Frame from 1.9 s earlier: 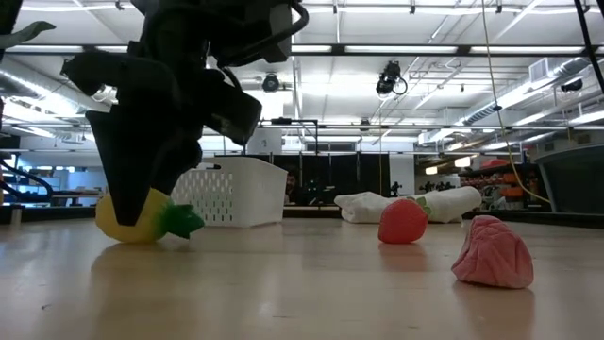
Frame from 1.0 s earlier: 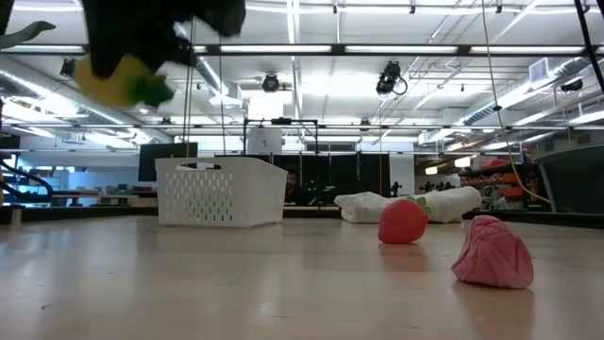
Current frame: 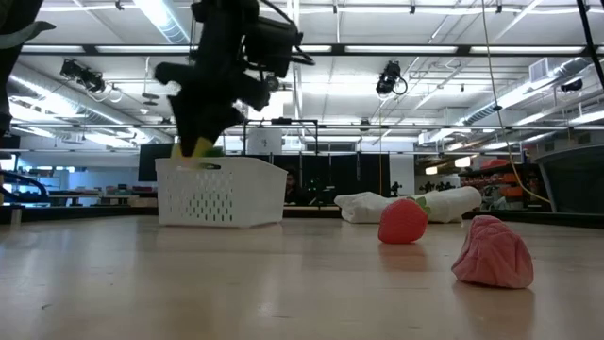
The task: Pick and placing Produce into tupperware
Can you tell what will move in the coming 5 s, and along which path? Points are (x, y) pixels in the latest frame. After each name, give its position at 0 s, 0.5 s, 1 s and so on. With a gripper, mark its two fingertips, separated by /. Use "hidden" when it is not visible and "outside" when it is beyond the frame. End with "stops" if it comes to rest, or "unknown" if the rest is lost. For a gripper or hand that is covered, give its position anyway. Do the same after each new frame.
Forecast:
yellow plush pineapple: (195, 154) (196, 177) (200, 159) (205, 184) (208, 196) (211, 203) (211, 205) stops
robot's left gripper: (200, 162)/(188, 157) (202, 182)/(183, 178) (209, 168)/(191, 164) (220, 184)/(205, 180) (225, 193)/(213, 190) (232, 193)/(220, 191) (233, 192)/(227, 189) (218, 88)/(217, 63) (187, 49)/(185, 9) (46, 21)/outside outside
robot's right gripper: outside outside outside outside outside outside outside outside (403, 31)/(402, 40) (489, 29)/(480, 38) (497, 15)/(479, 26)

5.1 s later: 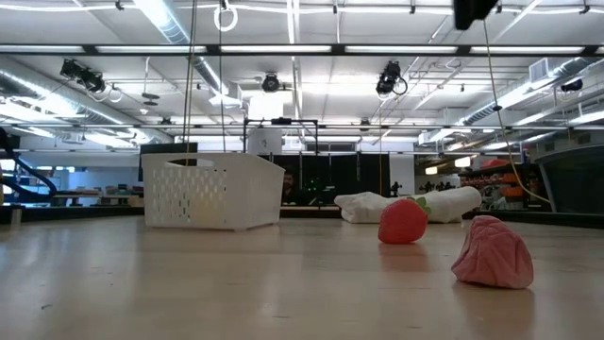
red plush strawberry: (404, 221) (404, 221) (404, 221) (404, 221) (404, 221) (404, 221) (402, 221) (388, 219) (330, 171) (260, 113) (238, 143)
robot's right gripper: (478, 21)/(462, 31) (450, 88)/(436, 93) (471, 143)/(454, 142) (435, 144)/(414, 143) (437, 169)/(404, 164) (452, 228)/(416, 215) (431, 224)/(405, 214) (411, 220)/(411, 219) (306, 90)/(306, 90) (259, 91)/(259, 91) (249, 144)/(249, 144)

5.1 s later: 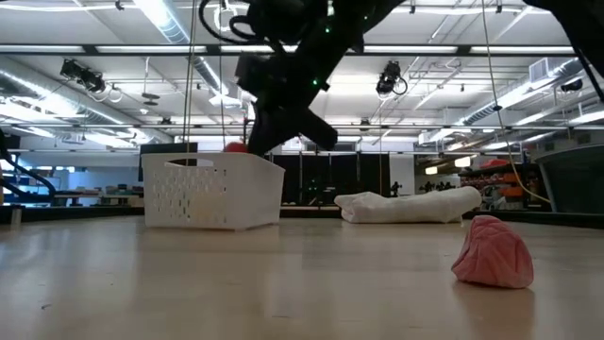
small yellow toy fruit: hidden hidden hidden hidden hidden hidden hidden hidden hidden (601, 215) (371, 45)
robot's right gripper: (248, 156)/(248, 156) (243, 169)/(242, 167) (251, 163)/(247, 158) (353, 16)/(352, 28) outside outside outside outside outside outside (347, 20)/(347, 21)

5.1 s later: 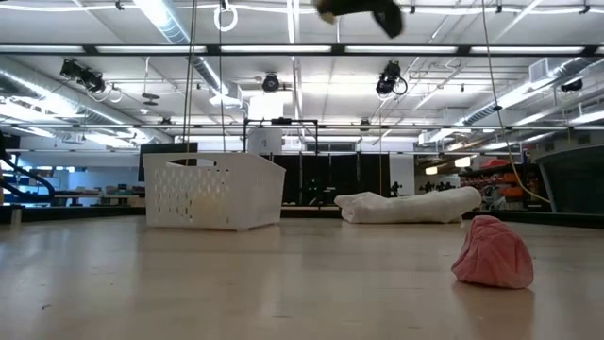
small yellow toy fruit: (325, 10) (230, 111) (224, 156) hidden hidden hidden hidden hidden hidden hidden hidden
robot's left gripper: outside (122, 7)/(130, 1) (135, 11)/(142, 5) outside outside outside outside outside outside outside outside
robot's right gripper: (320, 14)/(320, 14) (226, 109)/(227, 110) (228, 171)/(231, 172) (232, 115)/(241, 124) (340, 1)/(341, 16) outside (357, 13)/(359, 26) (356, 20)/(359, 33) stops

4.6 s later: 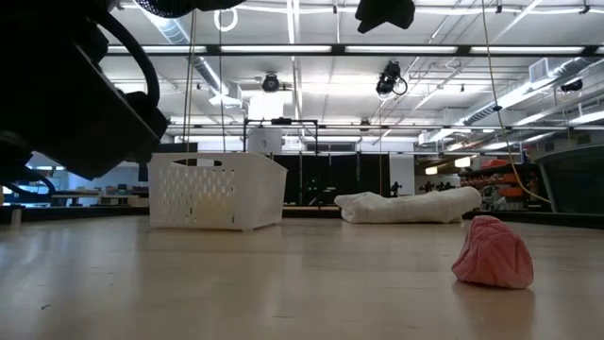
small orange-red toy fruit: hidden hidden hidden hidden (4, 117) (212, 33) (240, 121) (213, 163) hidden hidden hidden
robot's left gripper: outside outside outside outside outside (208, 45)/(209, 43) (241, 127)/(242, 126) (217, 174)/(219, 174) (217, 175)/(223, 174) (239, 178)/(244, 176) (255, 178)/(260, 176)
robot's right gripper: (357, 19)/(359, 32) (357, 19)/(359, 32) (357, 19)/(359, 32) (357, 19)/(359, 32) (360, 21)/(362, 34) (444, 52)/(446, 59) (459, 17)/(460, 25) outside outside outside outside

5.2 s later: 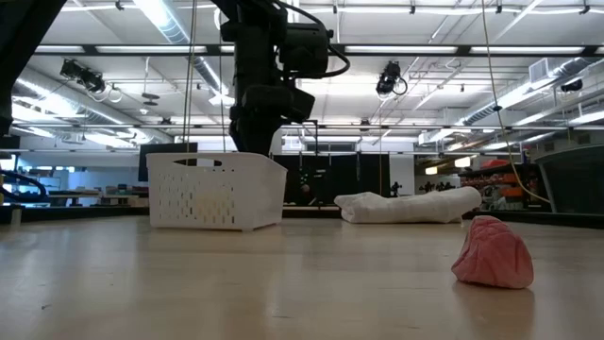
yellow plush pineapple: (213, 208) (216, 208) (217, 208) (219, 208) (221, 208) (221, 208) (225, 208) stops
robot's left gripper: (255, 178)/(261, 176) (261, 178)/(268, 175) (262, 178)/(269, 175) (262, 178)/(269, 175) (266, 178)/(273, 175) (266, 178)/(273, 175) (269, 178)/(276, 175) (272, 177)/(280, 174) (264, 178)/(273, 174) (303, 80)/(313, 63) outside
robot's right gripper: outside outside outside outside outside outside outside outside outside outside (334, 98)/(334, 98)

